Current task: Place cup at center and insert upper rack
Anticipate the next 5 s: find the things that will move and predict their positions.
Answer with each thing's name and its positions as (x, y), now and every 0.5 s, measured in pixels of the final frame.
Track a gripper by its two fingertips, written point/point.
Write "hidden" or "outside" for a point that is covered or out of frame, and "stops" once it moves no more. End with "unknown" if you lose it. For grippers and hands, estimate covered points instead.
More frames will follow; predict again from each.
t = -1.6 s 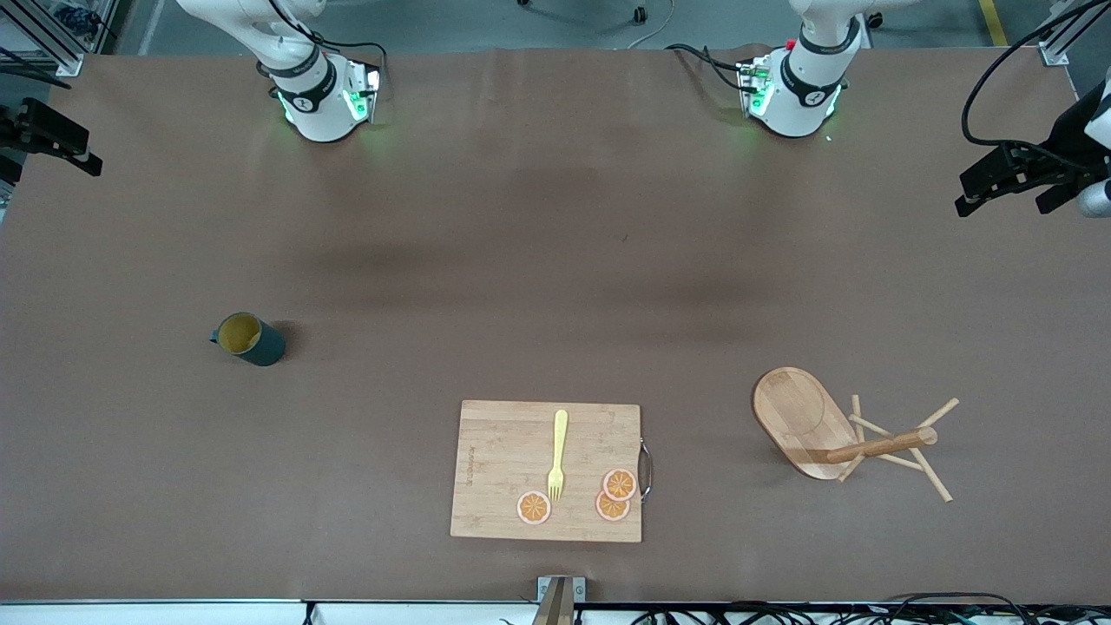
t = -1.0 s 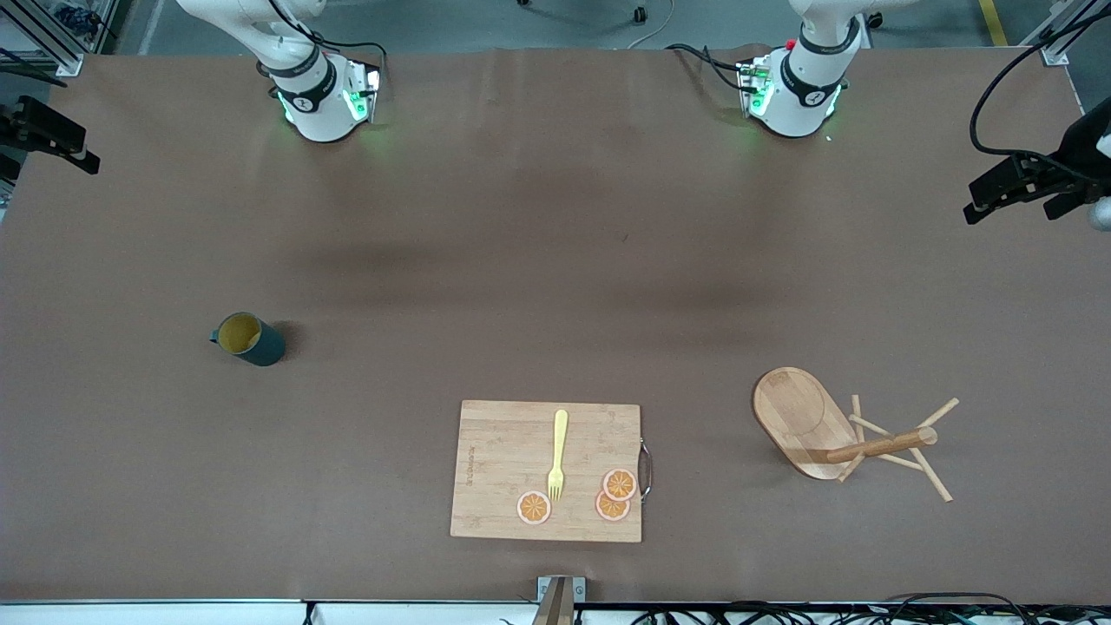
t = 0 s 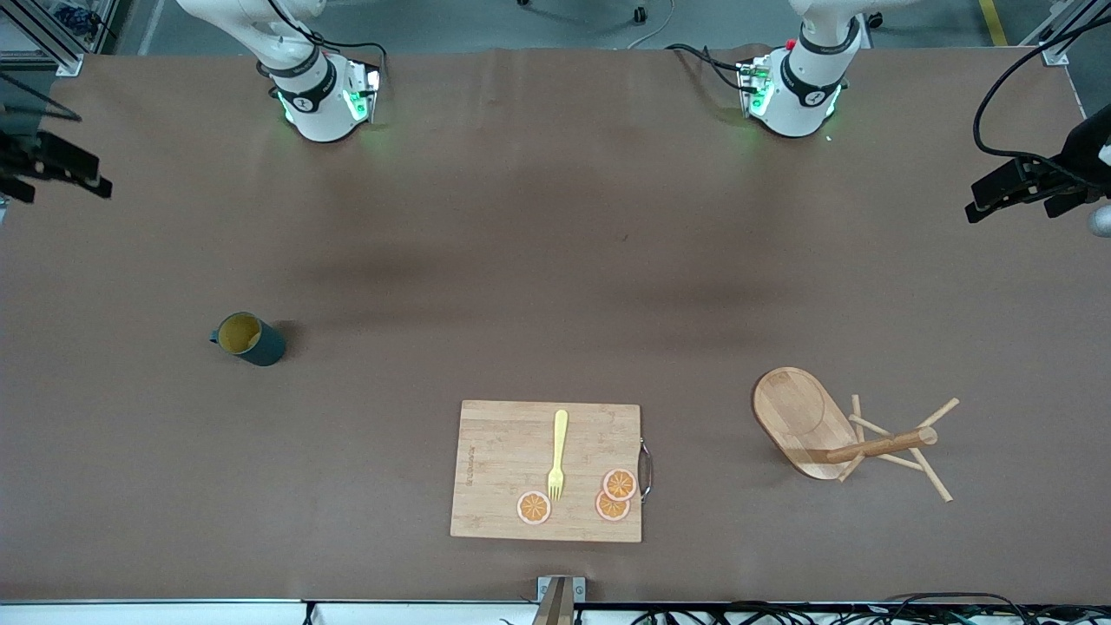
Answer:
dark teal mug: (250, 339) (250, 339) (250, 339) (251, 339) (255, 337) (260, 333) (367, 306) (472, 281) (555, 273) (572, 274) (575, 274)
robot's left gripper: (973, 216)/(1045, 211) (976, 217)/(1049, 212) (981, 226)/(1055, 220) (981, 229)/(1055, 224) (982, 229)/(1056, 224) (982, 229)/(1056, 224) (979, 230)/(1053, 225) (976, 230)/(1050, 225) (977, 232)/(1052, 227) (970, 242)/(1045, 238) (902, 250)/(973, 242)
robot's right gripper: (35, 197)/(107, 193) (93, 300)/(155, 296) (161, 337)/(211, 316) (191, 364)/(231, 333) (209, 365)/(238, 342) (232, 345)/(234, 344) (316, 317)/(318, 316) (452, 275)/(455, 275) (533, 270)/(535, 270) (556, 274)/(559, 274) (544, 279)/(571, 278)

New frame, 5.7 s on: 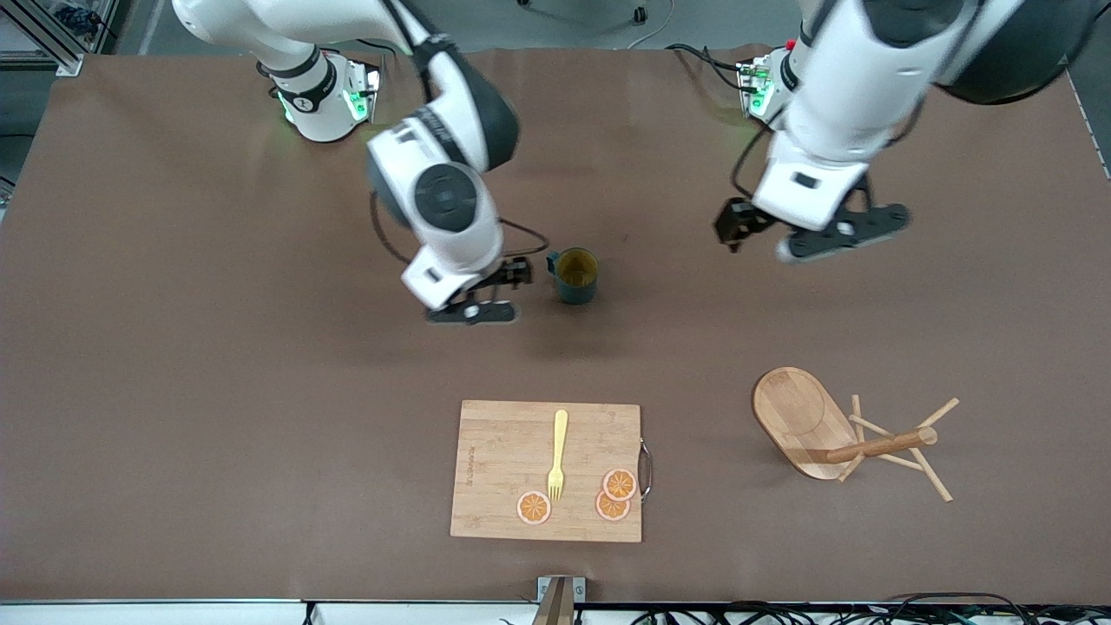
dark teal mug: (575, 274) (575, 274) (575, 274) (575, 274) (575, 274) (575, 274) (576, 284) (576, 288) (585, 279) (628, 278) (706, 307)
robot's left gripper: (731, 246)/(795, 227) (610, 241)/(661, 212) (550, 245)/(588, 214) (532, 249)/(567, 221) (538, 267)/(568, 241) (543, 275)/(570, 250) (551, 281)/(572, 261) (558, 277)/(565, 271) (543, 266)/(550, 259) (589, 259)/(596, 249) (710, 291)/(715, 279)
robot's right gripper: (454, 285)/(508, 283) (217, 316)/(277, 314) (92, 304)/(158, 306) (38, 291)/(110, 290) (47, 277)/(116, 280) (47, 266)/(116, 268) (28, 213)/(97, 216) (42, 188)/(110, 190) (28, 181)/(100, 183) (6, 179)/(81, 181) (18, 181)/(93, 182)

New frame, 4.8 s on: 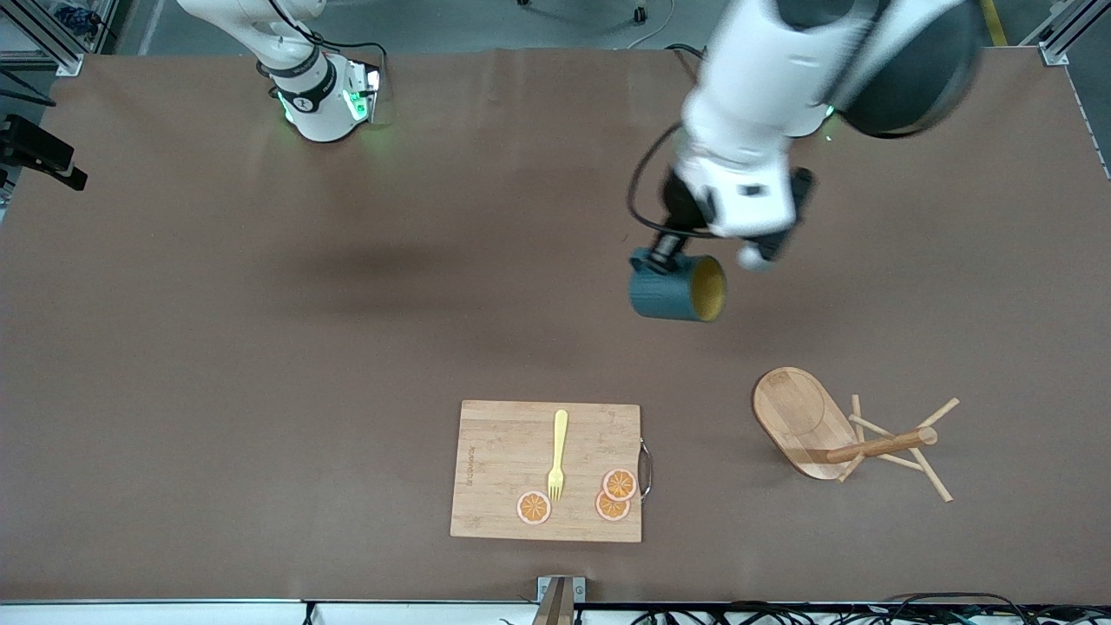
dark teal mug: (675, 286) (744, 333) (790, 388) (813, 406) (829, 414) (846, 422) stops
robot's left gripper: (654, 268)/(660, 257) (742, 323)/(745, 310) (807, 384)/(807, 370) (824, 400)/(823, 387) (855, 407)/(853, 394) (866, 414)/(863, 401) (878, 418)/(874, 406) (879, 420)/(875, 406) (898, 438)/(882, 387) (908, 381)/(920, 336) (939, 298)/(993, 269)

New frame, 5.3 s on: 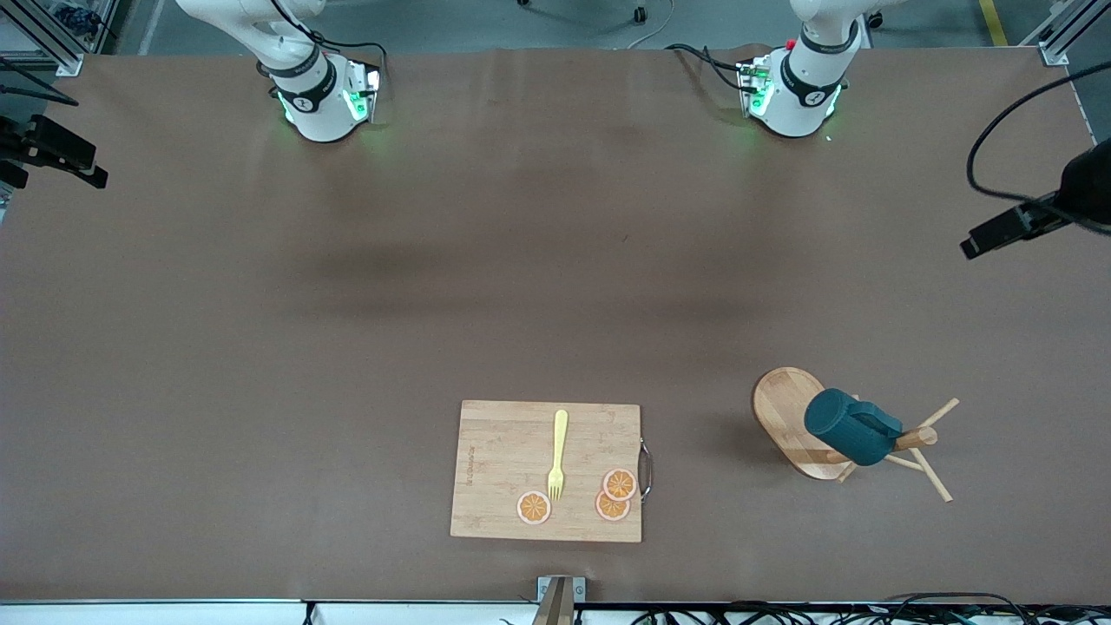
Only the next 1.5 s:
robot's left gripper: (969, 251)/(1034, 228) (992, 201)/(1066, 185) (978, 182)/(1052, 172) (970, 150)/(1045, 144)

